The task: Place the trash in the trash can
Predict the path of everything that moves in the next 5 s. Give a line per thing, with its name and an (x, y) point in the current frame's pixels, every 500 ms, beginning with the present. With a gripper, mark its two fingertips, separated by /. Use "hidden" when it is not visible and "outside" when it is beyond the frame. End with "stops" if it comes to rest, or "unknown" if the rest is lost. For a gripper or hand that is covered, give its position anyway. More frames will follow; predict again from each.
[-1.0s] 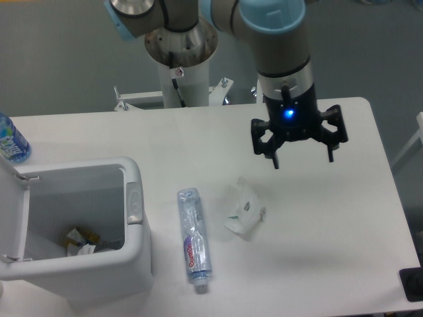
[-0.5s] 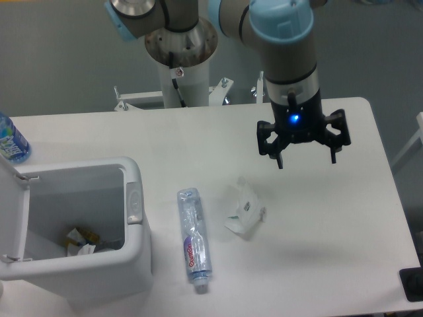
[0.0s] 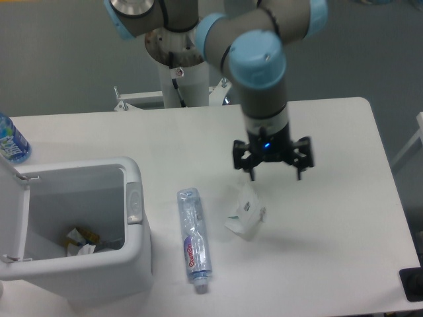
crumpled white plastic wrapper: (245, 209) (245, 209) (244, 211) (242, 214) (253, 226) (238, 225) (145, 209) (93, 210) (103, 227) (107, 234) (107, 234)
gripper: (296, 176)/(254, 177) (262, 194)/(225, 190) (258, 211)/(223, 206) (242, 210)/(242, 210) (257, 217)/(257, 217) (269, 207)/(269, 207) (156, 182)/(156, 182) (73, 181)/(55, 178) (112, 186)/(52, 179) (220, 235)/(173, 240) (241, 263)/(201, 267)

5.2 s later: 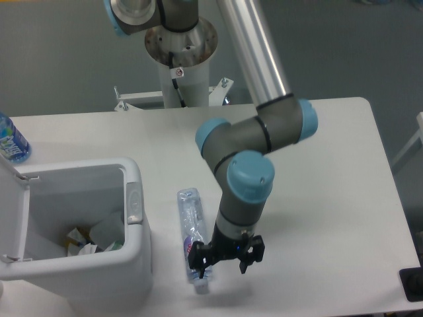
clear plastic bottle with red label: (194, 238) (194, 238) (194, 238) (194, 236) (196, 238) (235, 233) (259, 224) (207, 200) (107, 197) (57, 209) (73, 228)
gripper: (243, 270)/(204, 274) (226, 287)/(188, 291) (215, 284)/(178, 288) (204, 281)/(188, 283) (204, 284)/(191, 285) (247, 289)/(235, 290) (313, 268)/(298, 273) (235, 232)/(217, 236) (107, 228)/(86, 229) (51, 252)/(30, 252) (86, 252)/(16, 250)

